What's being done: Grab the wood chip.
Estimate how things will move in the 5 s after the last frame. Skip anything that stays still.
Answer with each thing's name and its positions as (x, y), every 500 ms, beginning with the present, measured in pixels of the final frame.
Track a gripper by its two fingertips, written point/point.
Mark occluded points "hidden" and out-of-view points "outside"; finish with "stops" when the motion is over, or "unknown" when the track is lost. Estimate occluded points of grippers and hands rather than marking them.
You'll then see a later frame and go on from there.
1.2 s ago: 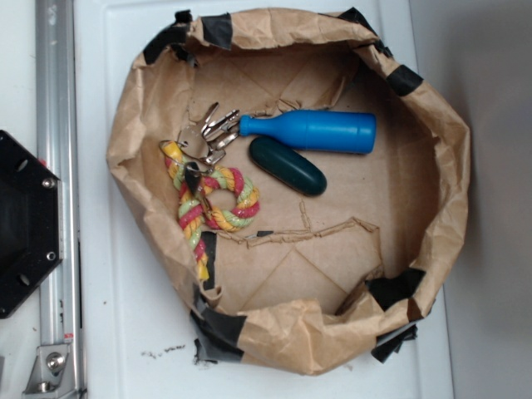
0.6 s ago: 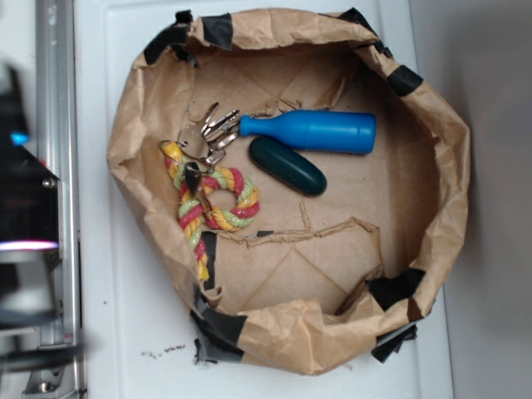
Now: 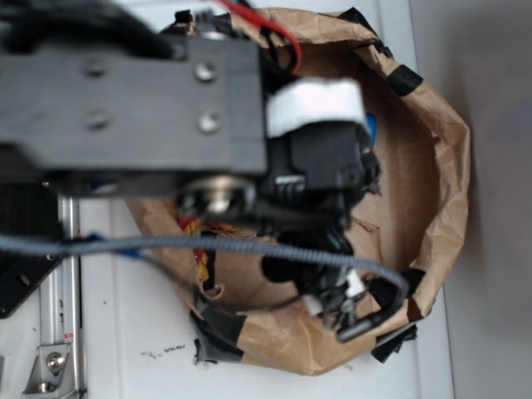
black robot gripper: (303, 154)/(312, 224) (305, 146)/(318, 215) (316, 149)/(328, 210) (335, 191)/(346, 249) (346, 241)/(355, 298) (354, 256)/(362, 310) (359, 254)/(371, 308) (343, 241)/(365, 298) (328, 247)/(352, 303) (337, 251)/(357, 307) (357, 266)/(375, 316)

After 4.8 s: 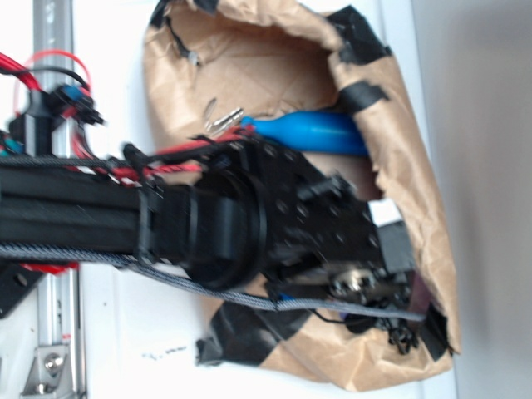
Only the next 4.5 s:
black robot gripper: (353, 262)/(372, 314) (362, 265)/(378, 312) (362, 238)/(379, 287) (362, 211)/(380, 261) (361, 205)/(379, 254) (358, 230)/(375, 275) (355, 255)/(371, 297) (351, 274)/(364, 314) (337, 273)/(347, 313) (338, 181)/(357, 223)

